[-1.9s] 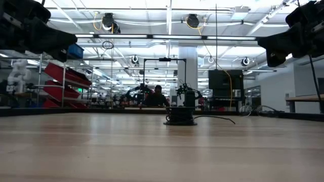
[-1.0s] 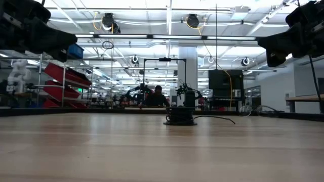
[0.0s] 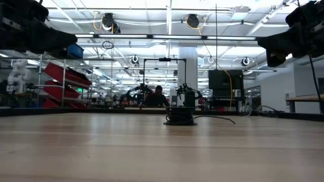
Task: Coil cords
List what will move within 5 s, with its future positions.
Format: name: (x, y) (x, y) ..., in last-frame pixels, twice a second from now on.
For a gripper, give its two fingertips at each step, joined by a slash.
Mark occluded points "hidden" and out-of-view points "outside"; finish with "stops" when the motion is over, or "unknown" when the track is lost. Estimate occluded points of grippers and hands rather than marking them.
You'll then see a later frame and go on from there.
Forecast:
left gripper: (76, 37)/(76, 40) outside outside outside (127, 8)/(127, 11) (128, 7)/(128, 10) (132, 4)/(132, 7) (139, 19)/(138, 22) (151, 48)/(149, 51) (160, 73)/(158, 79) (163, 88)/(163, 100)
right gripper: (258, 43)/(258, 40) (258, 43)/(258, 40) (258, 43)/(258, 40) (259, 40)/(259, 37) (259, 33)/(260, 30) (261, 4)/(262, 1) outside (249, 37)/(248, 34) (241, 67)/(240, 65) (237, 82)/(236, 79) (235, 82)/(234, 79)

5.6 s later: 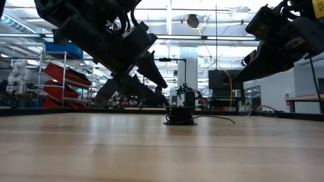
black spool with cord: (181, 116) (181, 116) (181, 116) (181, 116) (181, 116) (181, 116) (183, 116) (184, 116) (186, 115) stops
left gripper: (167, 86)/(163, 102) (168, 93)/(163, 105) (168, 105)/(158, 115) (169, 108)/(156, 118) (171, 103)/(159, 115) (173, 98)/(164, 112) (178, 95)/(169, 109) (178, 96)/(169, 109) (175, 98)/(171, 107) (176, 97)/(170, 107) (177, 95)/(170, 107)

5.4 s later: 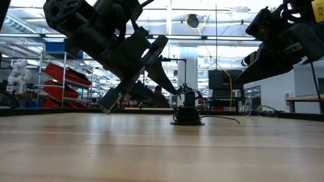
black spool with cord: (188, 116) (188, 116) (188, 116) (188, 116) (191, 116) (200, 114) (206, 111) (212, 104) (223, 85) (238, 55) hidden
left gripper: (178, 94)/(170, 107) (179, 96)/(170, 110) (181, 98)/(170, 112) (182, 99)/(171, 113) (185, 100)/(176, 111) (196, 100)/(192, 107) (214, 100)/(211, 104) (218, 92)/(216, 96) (222, 68)/(220, 72) (231, 36)/(229, 39) outside
right gripper: (235, 84)/(234, 81) (235, 84)/(234, 81) (234, 83)/(233, 81) (234, 83)/(233, 81) (234, 83)/(233, 81) (234, 83)/(233, 81) (234, 83)/(233, 80) (223, 60)/(222, 57) (217, 33)/(215, 30) outside outside

